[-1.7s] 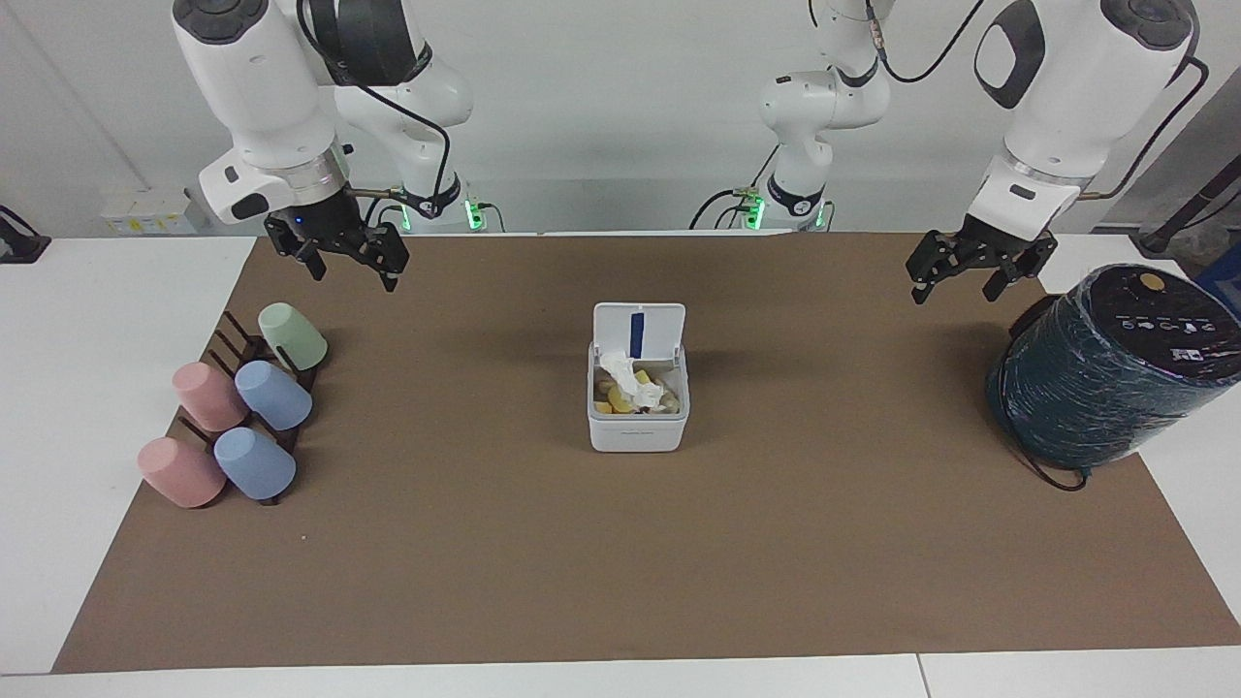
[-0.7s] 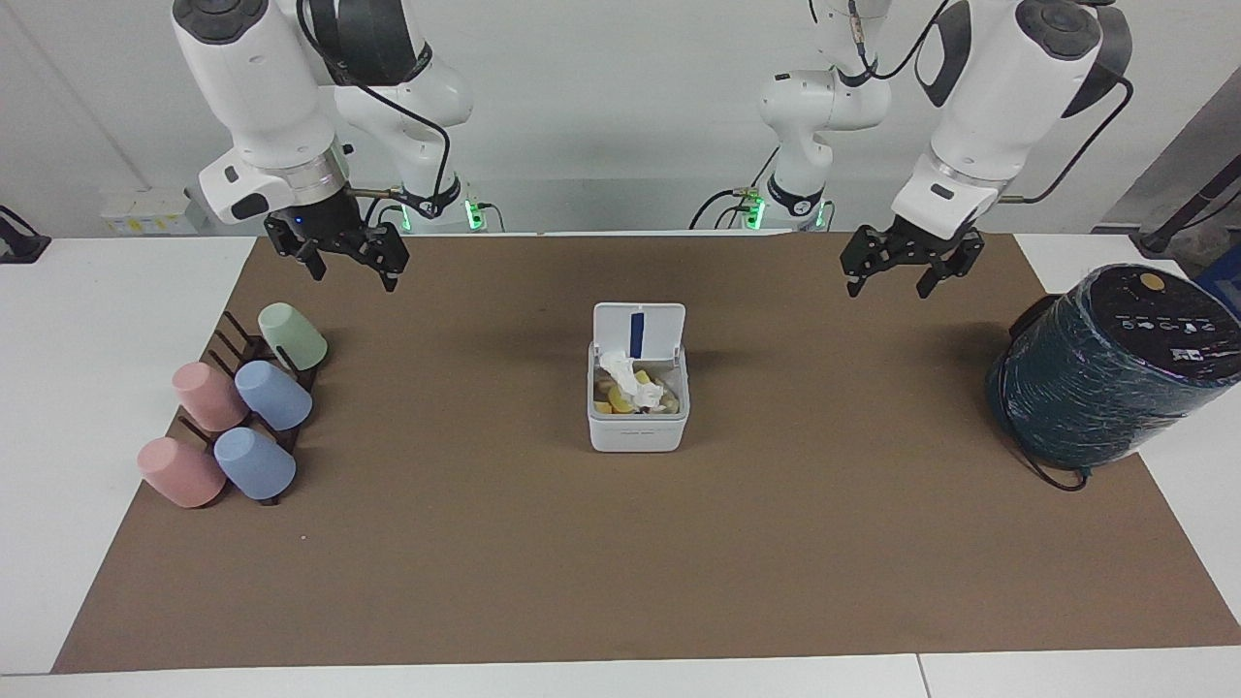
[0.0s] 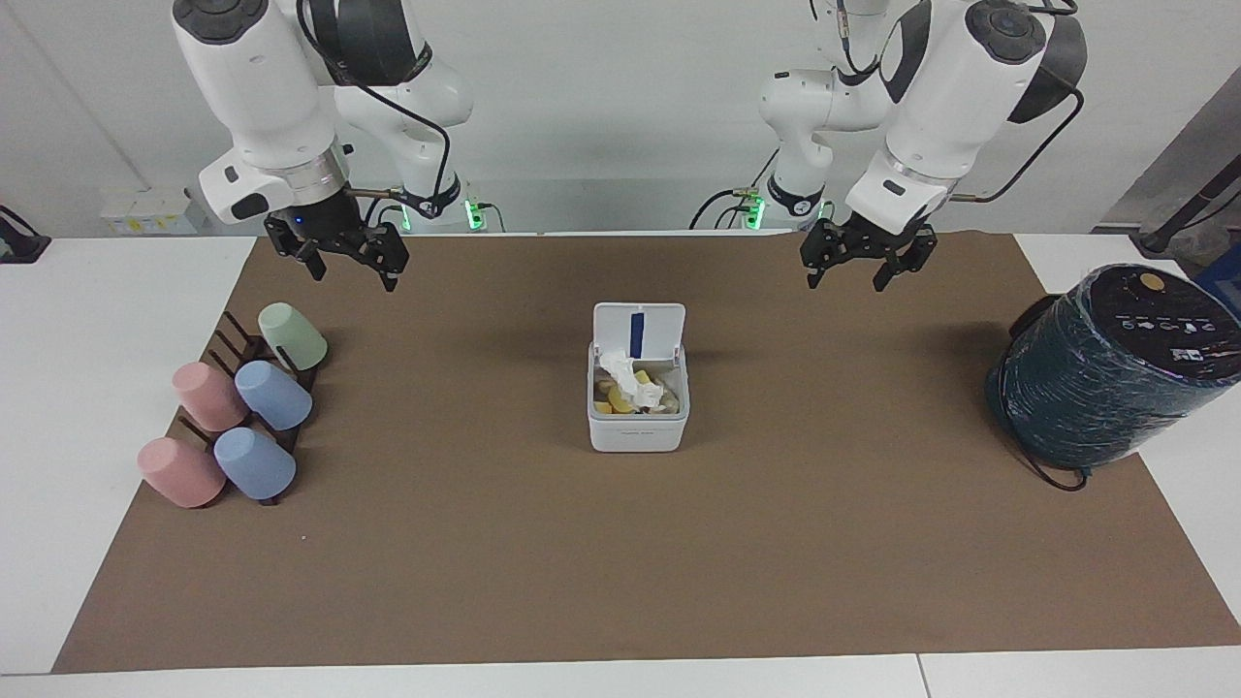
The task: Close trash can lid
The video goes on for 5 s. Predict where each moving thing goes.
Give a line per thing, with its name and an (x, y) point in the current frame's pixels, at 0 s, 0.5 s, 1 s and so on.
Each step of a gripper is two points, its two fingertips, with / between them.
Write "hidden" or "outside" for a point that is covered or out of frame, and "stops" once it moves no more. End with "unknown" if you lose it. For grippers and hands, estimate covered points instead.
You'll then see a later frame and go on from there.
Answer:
white trash can lid: (638, 332) (638, 332) (638, 332) (638, 332) (638, 332) (638, 332) (638, 342) (638, 357) (638, 371) stops
robot's left gripper: (814, 284)/(875, 287) (787, 282)/(808, 282) (714, 276)/(715, 276) (652, 265)/(653, 265) (639, 279)/(639, 279) (633, 291)/(633, 291) (628, 331)/(629, 331) (627, 354)/(627, 354) (626, 392)/(627, 392) (630, 410)/(630, 410) (641, 410)/(642, 410)

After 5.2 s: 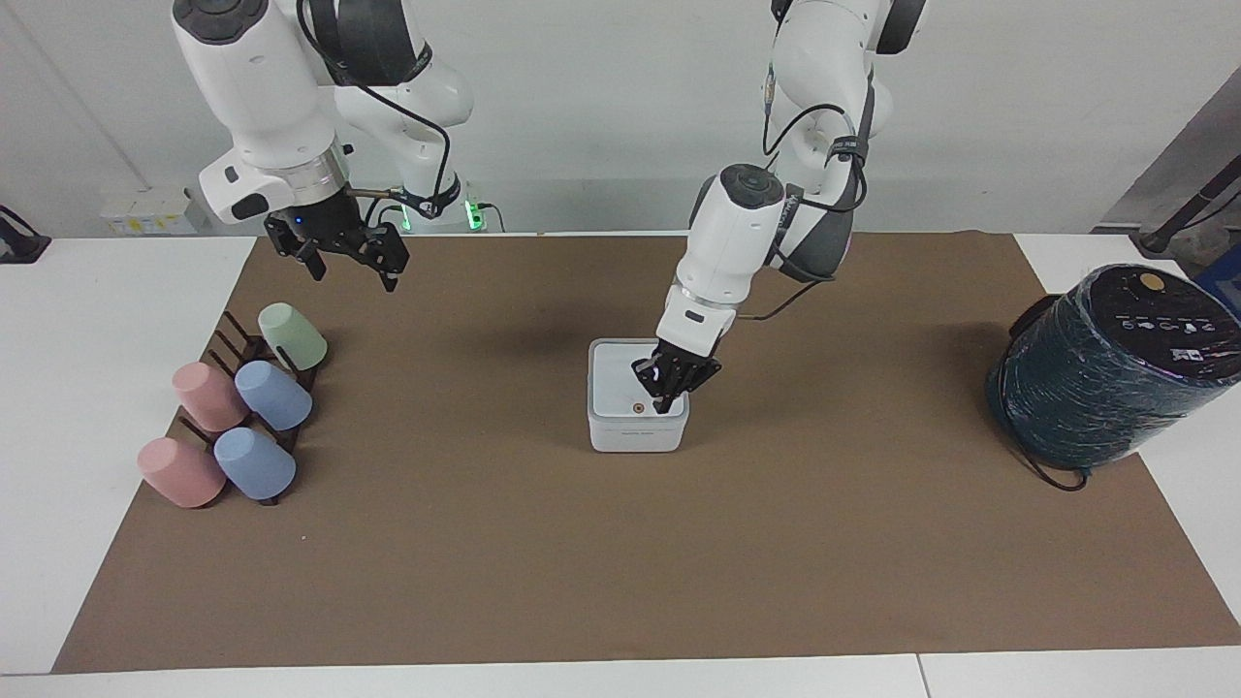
robot's left gripper: (658, 411)/(660, 410) (690, 419)/(714, 413) (724, 414)/(748, 408) (852, 399)/(883, 396) (887, 383)/(938, 383) (914, 380)/(979, 382) (931, 381)/(997, 381) (944, 380)/(1010, 380) (959, 362)/(1024, 361) (961, 333)/(1026, 332) (963, 310)/(1030, 310)

